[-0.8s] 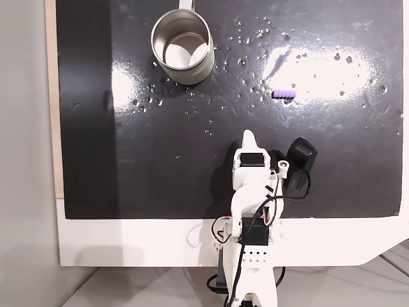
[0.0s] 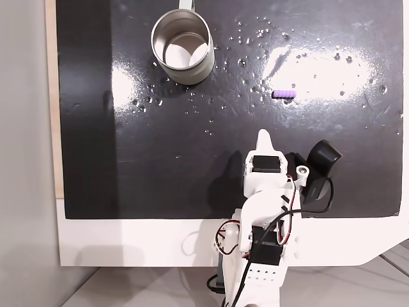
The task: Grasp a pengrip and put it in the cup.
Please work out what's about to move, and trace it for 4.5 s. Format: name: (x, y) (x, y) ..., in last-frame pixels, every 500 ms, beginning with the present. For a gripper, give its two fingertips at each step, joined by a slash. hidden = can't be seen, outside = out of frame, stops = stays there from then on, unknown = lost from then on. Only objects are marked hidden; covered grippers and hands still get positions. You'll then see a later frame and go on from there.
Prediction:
purple pen grip: (284, 94) (284, 94) (284, 94) (284, 94) (285, 94) (285, 92) (286, 80) hidden hidden hidden
gripper: (265, 136)/(265, 136) (288, 122)/(293, 104) (289, 116)/(295, 91) (288, 109)/(293, 88) (287, 106)/(292, 86) (286, 104)/(288, 100) (293, 95)/(293, 95) (255, 67)/(255, 66) (187, 56)/(187, 55) (180, 38)/(180, 38)

